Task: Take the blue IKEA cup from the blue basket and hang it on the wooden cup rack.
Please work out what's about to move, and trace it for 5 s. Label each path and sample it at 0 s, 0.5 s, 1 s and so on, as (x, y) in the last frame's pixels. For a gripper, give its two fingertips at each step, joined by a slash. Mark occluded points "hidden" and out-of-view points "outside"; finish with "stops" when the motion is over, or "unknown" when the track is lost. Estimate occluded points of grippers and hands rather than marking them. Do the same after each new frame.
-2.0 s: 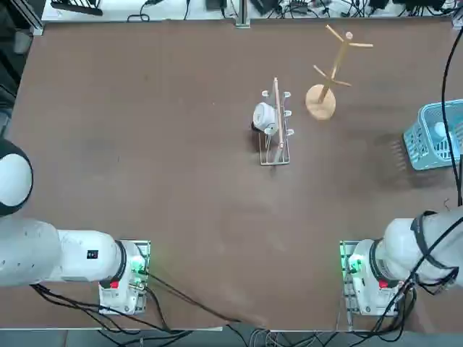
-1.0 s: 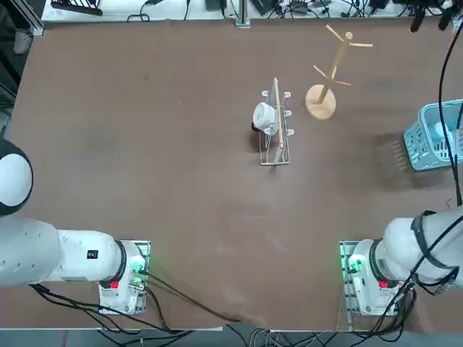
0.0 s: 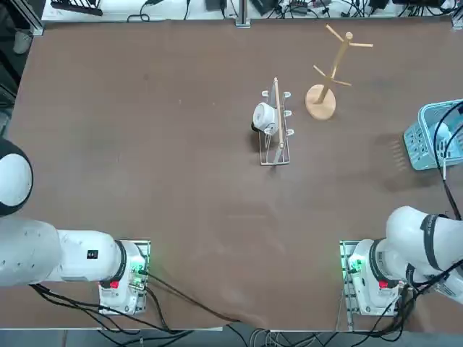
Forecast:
right gripper: outside (455, 128)/(462, 139) (447, 129)/(462, 141) (441, 130)/(459, 141) (435, 132)/(456, 142) (432, 133)/(454, 142) (430, 134)/(452, 143) stops

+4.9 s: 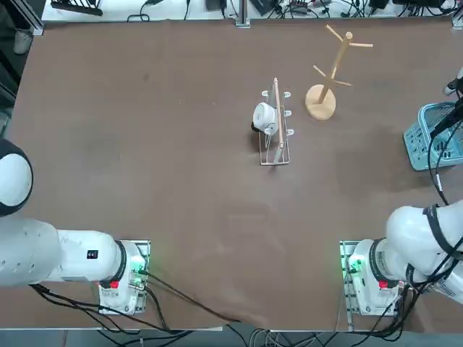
light blue cup: (446, 138) (448, 136) (448, 135) (448, 135) (448, 135) (448, 135) (447, 134) (448, 131) (452, 126) (457, 122) (460, 113)

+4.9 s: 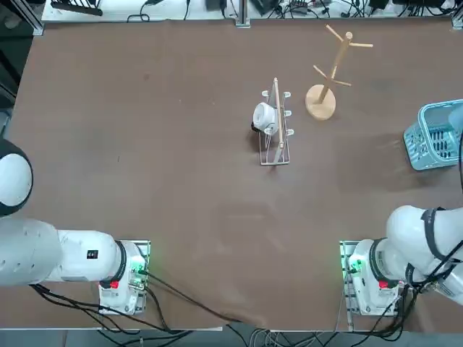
light blue cup: (460, 119) (459, 92) (457, 65) (451, 43) (439, 27) (423, 19) (404, 22) (386, 24) (380, 28) (375, 32) (368, 35)
right gripper: outside outside outside outside (446, 23)/(451, 28) (428, 12)/(433, 19) (408, 15)/(413, 21) (387, 17)/(392, 23) (381, 22)/(386, 27) (375, 26)/(381, 31) (369, 30)/(374, 35)

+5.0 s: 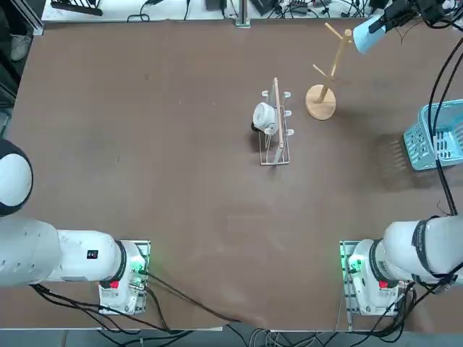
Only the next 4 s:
light blue cup: (368, 35) (366, 36) (366, 41) (362, 54) stops
right gripper: (369, 30)/(374, 35) (367, 30)/(372, 35) (365, 30)/(377, 33) (370, 25)/(381, 29) (393, 11)/(407, 13) outside (424, 19)/(452, 21) (418, 19)/(446, 22) (415, 20)/(443, 22)

